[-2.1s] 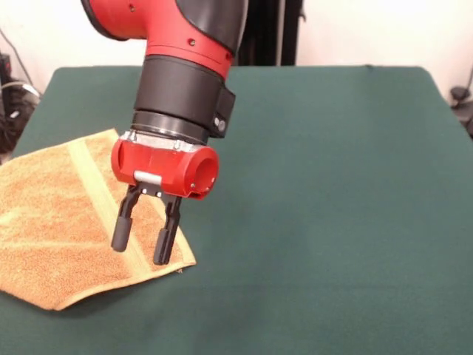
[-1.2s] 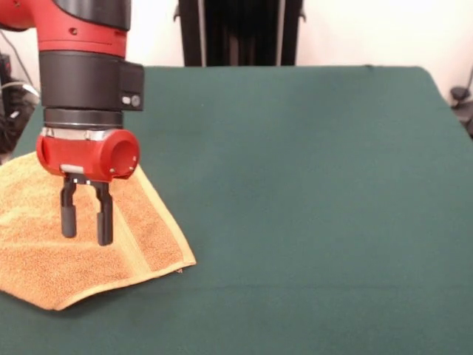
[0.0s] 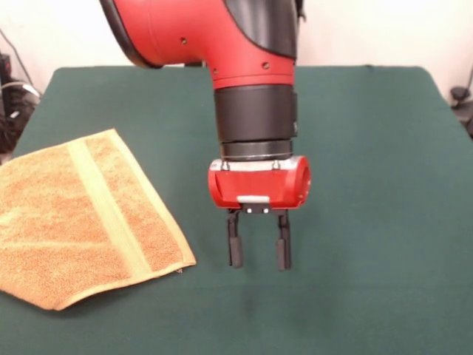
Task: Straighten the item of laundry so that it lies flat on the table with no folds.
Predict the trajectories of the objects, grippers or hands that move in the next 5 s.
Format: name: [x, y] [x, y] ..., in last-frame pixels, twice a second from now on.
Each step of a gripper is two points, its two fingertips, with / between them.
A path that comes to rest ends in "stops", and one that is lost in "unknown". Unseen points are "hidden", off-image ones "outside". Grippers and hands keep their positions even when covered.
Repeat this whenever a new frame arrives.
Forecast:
orange towel: [77, 222] [77, 222] [77, 222] [77, 222] [77, 222] [80, 226] [92, 243] stops
gripper: [279, 267]/[244, 264] [231, 255]/[202, 251] [192, 234]/[164, 229] [183, 233]/[154, 228] [175, 256]/[146, 251] [187, 280]/[159, 275] [219, 302]/[190, 295] [227, 302]/[197, 295] [245, 264]/[214, 260] [241, 239]/[210, 236] [240, 235]/[209, 233]

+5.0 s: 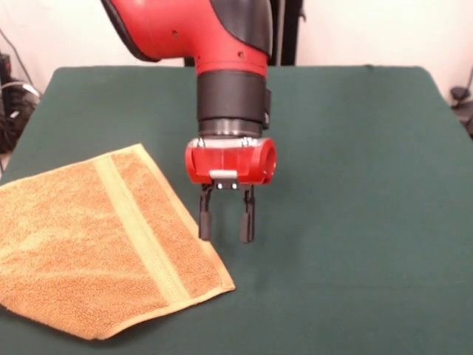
gripper: [241, 239]/[211, 237] [264, 288]/[234, 281] [264, 291]/[234, 283] [258, 283]/[228, 276] [220, 253]/[190, 245] [221, 238]/[189, 230] [254, 254]/[223, 247] [254, 268]/[226, 260] [252, 261]/[222, 253] [248, 232]/[213, 225] [198, 253]/[168, 244]

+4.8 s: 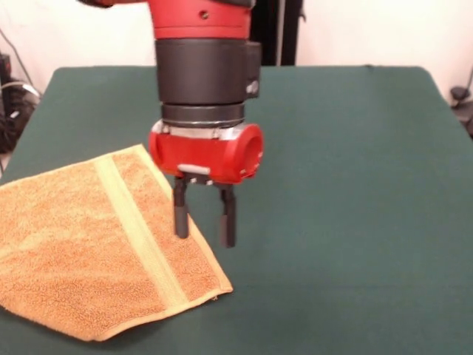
gripper: [215, 246]/[183, 237] [207, 261]/[178, 251] [257, 257]/[225, 248] [202, 260]/[173, 251] [171, 270]/[146, 259] [207, 283]/[180, 272] [207, 283]/[179, 272] [208, 282]/[180, 271] [204, 260]/[174, 250] [205, 249]/[172, 238] [255, 254]/[220, 243]

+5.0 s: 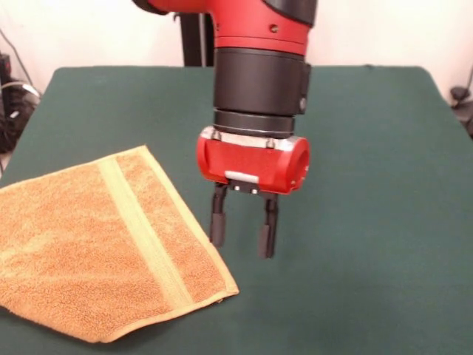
orange towel: [95, 247] [95, 247] [95, 247] [96, 247] [96, 249] [96, 253] [97, 260] stops
gripper: [255, 254]/[220, 243] [238, 260]/[204, 249] [198, 271]/[171, 259] [246, 281]/[217, 270] [251, 293]/[221, 282] [248, 302]/[219, 290] [243, 321]/[212, 309] [242, 325]/[211, 313] [241, 326]/[210, 314] [240, 327]/[209, 314] [230, 331]/[200, 319]

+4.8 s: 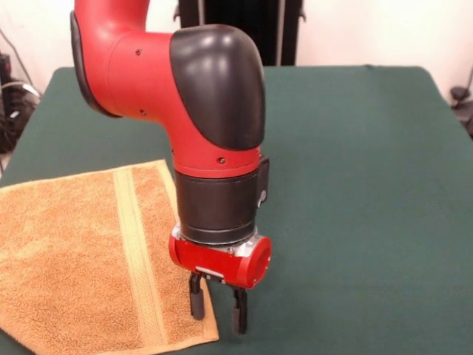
gripper: [231, 331]/[201, 319] [231, 330]/[201, 317] [230, 329]/[200, 317] [231, 324]/[201, 313] [227, 323]/[202, 314] [205, 316]/[205, 316] [206, 316]/[206, 316] [208, 317]/[208, 317] [209, 316]/[209, 316] [243, 315]/[243, 315] [259, 312]/[259, 312]

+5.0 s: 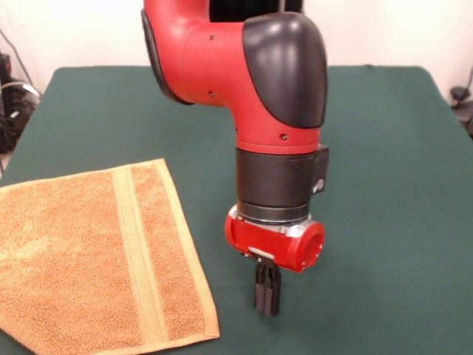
gripper: [263, 311]/[263, 311] [222, 303]/[222, 303] [189, 286]/[189, 286] [194, 283]/[193, 282] [213, 290]/[192, 277] [219, 292]/[196, 279] [230, 289]/[206, 276] [242, 282]/[214, 270] [206, 305]/[179, 291] [180, 328]/[155, 313] [183, 340]/[157, 325]

